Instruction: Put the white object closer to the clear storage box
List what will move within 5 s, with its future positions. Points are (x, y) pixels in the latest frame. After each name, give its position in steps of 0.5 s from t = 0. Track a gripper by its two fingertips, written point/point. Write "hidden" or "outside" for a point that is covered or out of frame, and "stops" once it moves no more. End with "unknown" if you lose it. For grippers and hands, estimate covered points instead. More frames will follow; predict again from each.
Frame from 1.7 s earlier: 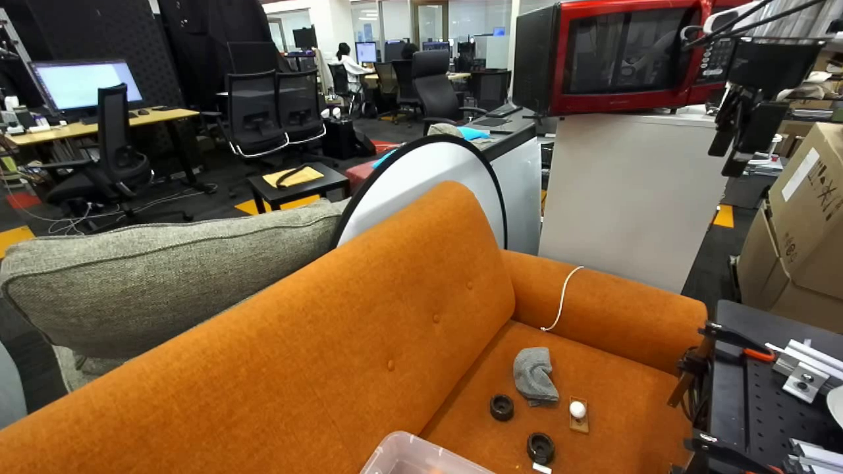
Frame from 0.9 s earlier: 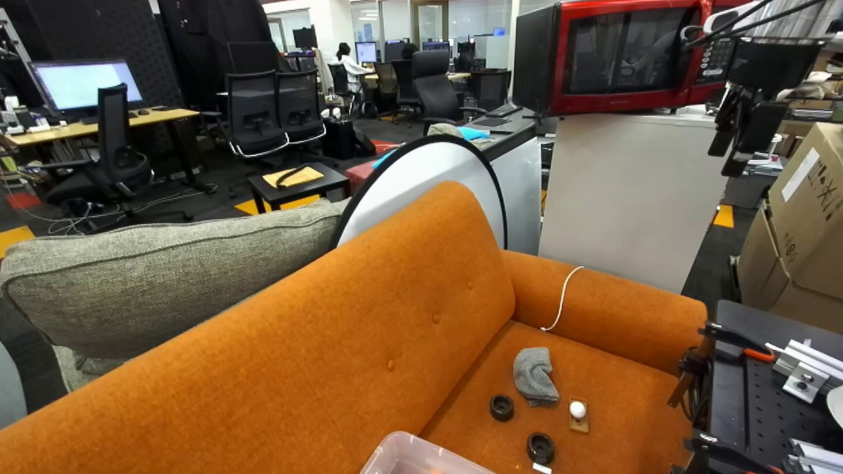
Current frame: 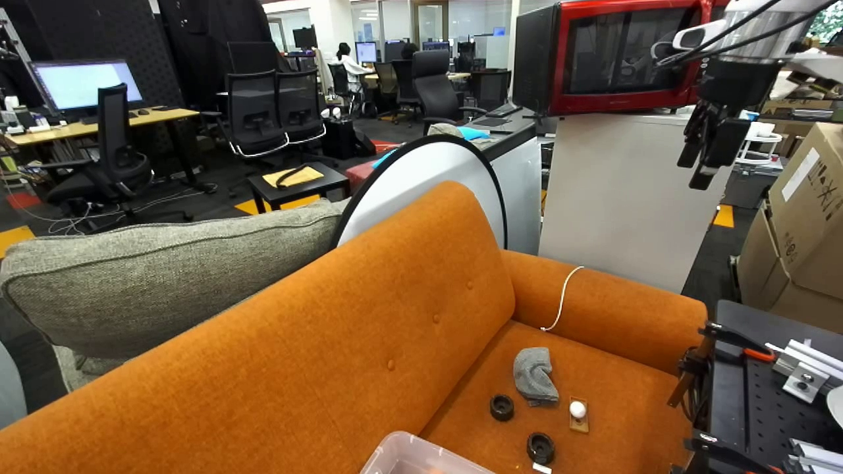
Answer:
gripper: (683, 164)/(696, 185) (627, 208)/(627, 233) (621, 212)/(620, 237) (612, 225)/(607, 250) (583, 257)/(567, 279) (581, 258)/(565, 280) (581, 258)/(565, 280) (588, 268)/(570, 289) (595, 294)/(570, 310) (594, 296)/(569, 312) (596, 318)/(569, 332)

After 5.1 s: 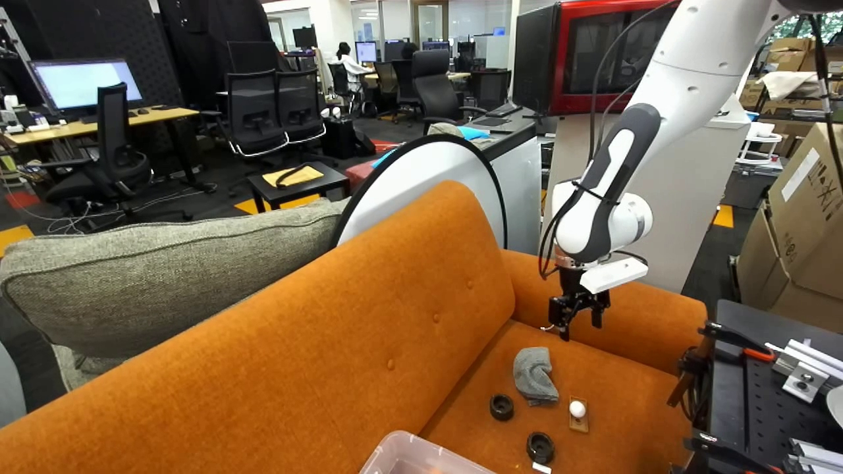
gripper: (595, 324)/(567, 337) (588, 349)/(557, 357) (587, 349)/(556, 358) (590, 370)/(556, 373) (589, 383)/(554, 382) (591, 386)/(556, 385) (595, 393)/(560, 391) (597, 399)/(561, 395) (602, 406)/(566, 402) (602, 407)/(567, 403) (590, 412)/(572, 410)

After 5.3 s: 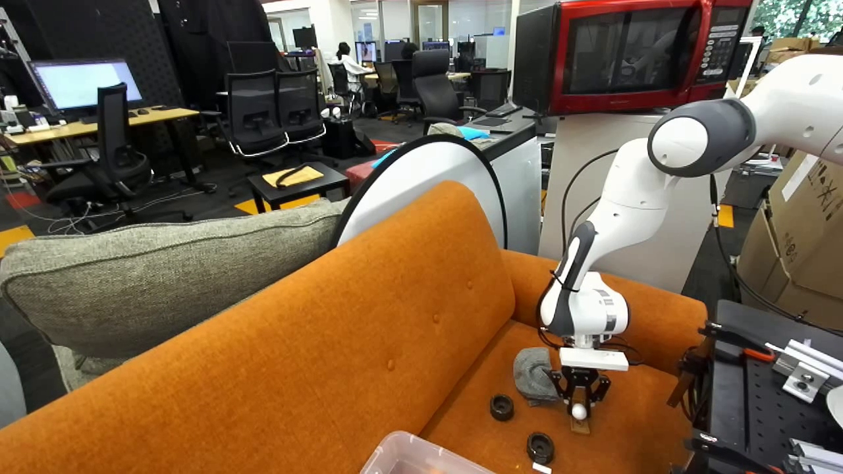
white ball on wooden block: (580, 416) (575, 411) (569, 400) (570, 394) (566, 389) (560, 392) (562, 411) (568, 427) (570, 432) (572, 446) (576, 465)
gripper: (587, 413)/(572, 412) (585, 411)/(569, 410) (575, 393)/(560, 391) (579, 393)/(564, 391) (575, 384)/(560, 384) (563, 384)/(549, 388) (563, 403)/(555, 412) (569, 419)/(565, 430) (569, 422)/(567, 434) (571, 432)/(569, 445) (575, 461)/(574, 473)

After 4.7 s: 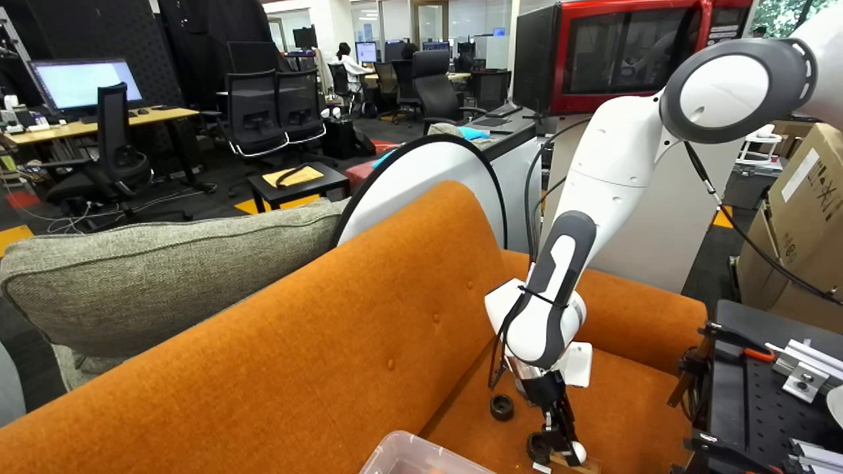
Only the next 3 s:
gripper: (575, 447)/(574, 459) (576, 468)/outside outside outside outside (548, 443)/(541, 473) (532, 396)/(524, 423)

